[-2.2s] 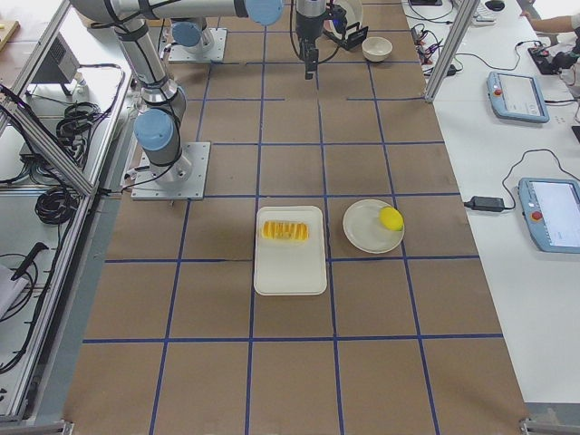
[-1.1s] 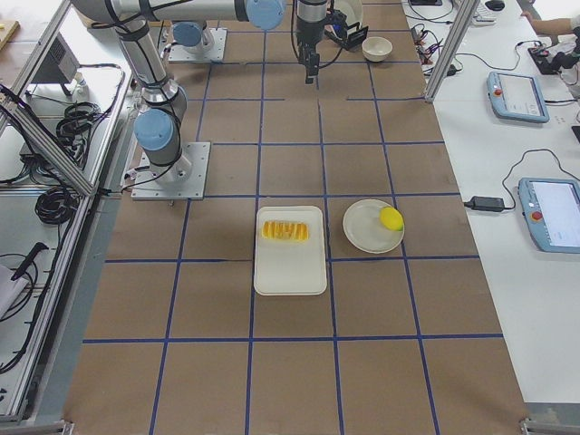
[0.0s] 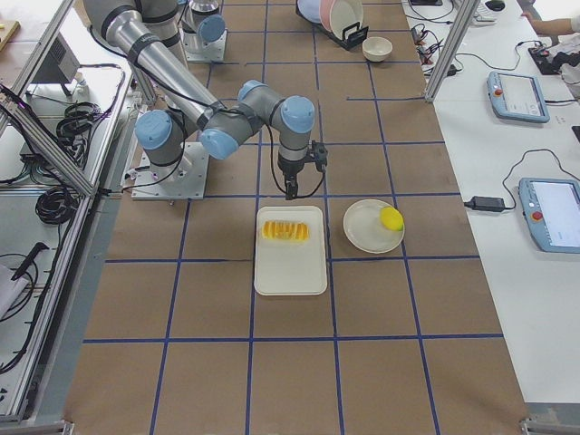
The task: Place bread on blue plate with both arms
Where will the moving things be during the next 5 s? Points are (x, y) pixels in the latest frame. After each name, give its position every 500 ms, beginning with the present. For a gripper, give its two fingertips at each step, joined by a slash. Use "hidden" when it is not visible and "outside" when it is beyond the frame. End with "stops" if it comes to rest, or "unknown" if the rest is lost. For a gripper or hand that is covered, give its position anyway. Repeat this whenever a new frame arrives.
yellow bread loaf: (285, 230) (285, 230) (285, 230) (286, 230) (287, 229) (292, 217) (296, 187) (301, 131) (298, 98) (289, 79) (283, 72)
robot's left gripper: outside outside outside outside/(319, 3) outside/(322, 3) (327, 5)/(321, 8) (327, 4)/(326, 5) outside outside outside outside
robot's right gripper: (286, 176)/(289, 199) (285, 212)/(284, 237) (288, 223)/(287, 246) (289, 223)/(288, 245) (290, 231)/(290, 237) (298, 221)/(299, 224) (302, 185)/(303, 188) (308, 127)/(309, 129) (301, 92)/(302, 94) (290, 74)/(290, 76) (286, 74)/(286, 76)

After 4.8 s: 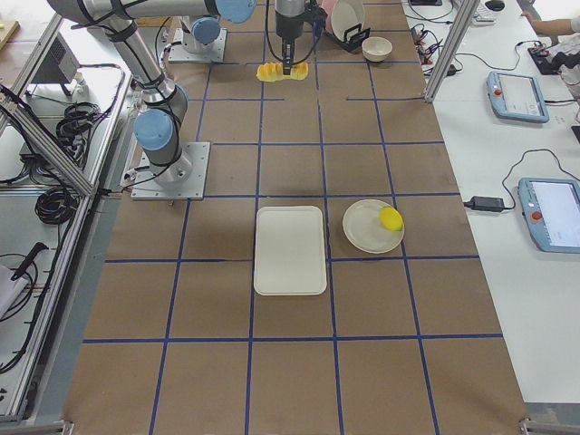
yellow bread loaf: (283, 72) (283, 73) (283, 75) (284, 79) (286, 85) (290, 83) (296, 80) (302, 79) (305, 81) (306, 83) (307, 85)
blue plate: hidden hidden hidden (318, 68) (306, 88) (303, 93) stops
robot's left gripper: outside (326, 9)/(326, 9) (330, 34)/(330, 35) (319, 52)/(319, 52) (307, 62)/(307, 63) (302, 58)/(306, 66) (317, 32)/(318, 42) (311, 3)/(311, 12) outside stops
robot's right gripper: (287, 73)/(287, 75) (286, 75)/(285, 77) (286, 77)/(286, 79) (289, 80)/(289, 82) (290, 86)/(291, 88) (292, 87)/(292, 89) (299, 81)/(299, 83) (306, 80)/(307, 82) (308, 79)/(309, 81) (306, 82)/(307, 83) (309, 86)/(309, 88)

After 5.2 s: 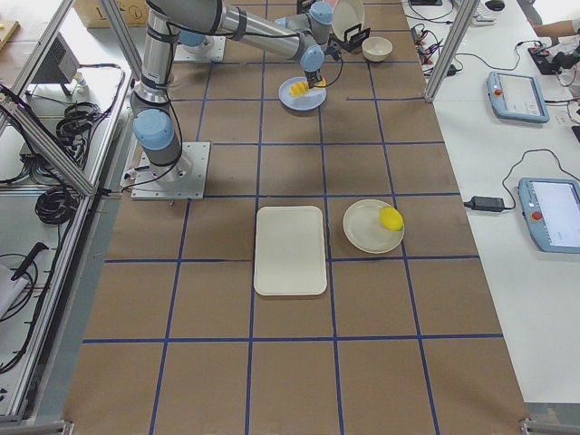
robot's left gripper: outside outside outside/(313, 0) outside/(313, 2) outside/(312, 5) outside/(310, 6) outside/(308, 10) stops
robot's right gripper: (309, 87)/(310, 89) (305, 81)/(312, 94) (311, 73)/(319, 88) (324, 70)/(331, 87) (321, 67)/(325, 86) (305, 58)/(307, 76) (298, 58)/(300, 77) stops

